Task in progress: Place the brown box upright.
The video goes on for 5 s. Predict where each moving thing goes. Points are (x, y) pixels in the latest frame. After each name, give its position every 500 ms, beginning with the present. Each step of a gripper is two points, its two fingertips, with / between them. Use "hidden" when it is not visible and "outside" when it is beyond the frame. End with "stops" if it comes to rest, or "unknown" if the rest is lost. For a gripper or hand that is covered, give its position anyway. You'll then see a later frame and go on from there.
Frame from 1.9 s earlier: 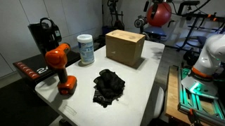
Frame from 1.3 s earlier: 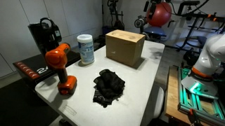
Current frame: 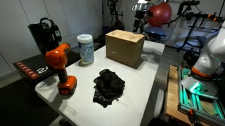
brown cardboard box: (125, 47) (126, 46) (126, 46) (125, 47) (124, 47) (124, 48) (124, 47) (126, 45) (128, 43) (130, 41) (130, 41)
gripper: (135, 32)/(134, 33) (136, 33)/(134, 33) (137, 32)/(135, 33) (139, 32)/(137, 32) (141, 32)/(138, 33) (137, 32)/(134, 31) (134, 34)/(131, 33) (136, 34)/(134, 34) (139, 33)/(136, 34) (140, 34)/(138, 34) (142, 34)/(140, 35)

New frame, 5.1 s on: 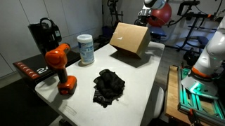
brown cardboard box: (130, 41) (131, 41) (131, 41) (131, 42) (133, 45) stops
gripper: (142, 34)/(140, 35) (143, 35)/(140, 36) (143, 35)/(141, 36) (144, 37)/(142, 38) (145, 37)/(143, 38) (145, 37)/(143, 38) (148, 26)/(146, 26) (139, 20)/(136, 22) (130, 27)/(126, 32) (126, 31)/(121, 36) (126, 32)/(122, 38)

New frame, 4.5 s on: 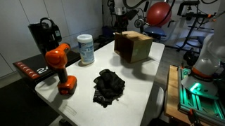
brown cardboard box: (133, 46) (134, 46) (134, 45) (134, 44) (134, 42) (131, 43) (129, 42) (128, 43) (128, 44) stops
gripper: (126, 31)/(122, 36) (126, 32)/(122, 38) (127, 34)/(124, 38) (129, 32)/(127, 34) (133, 28)/(131, 30) (134, 28)/(134, 28) (133, 27)/(133, 27) (133, 28)/(132, 28) (132, 27)/(131, 28) (133, 15)/(131, 16) (136, 6)/(134, 6)

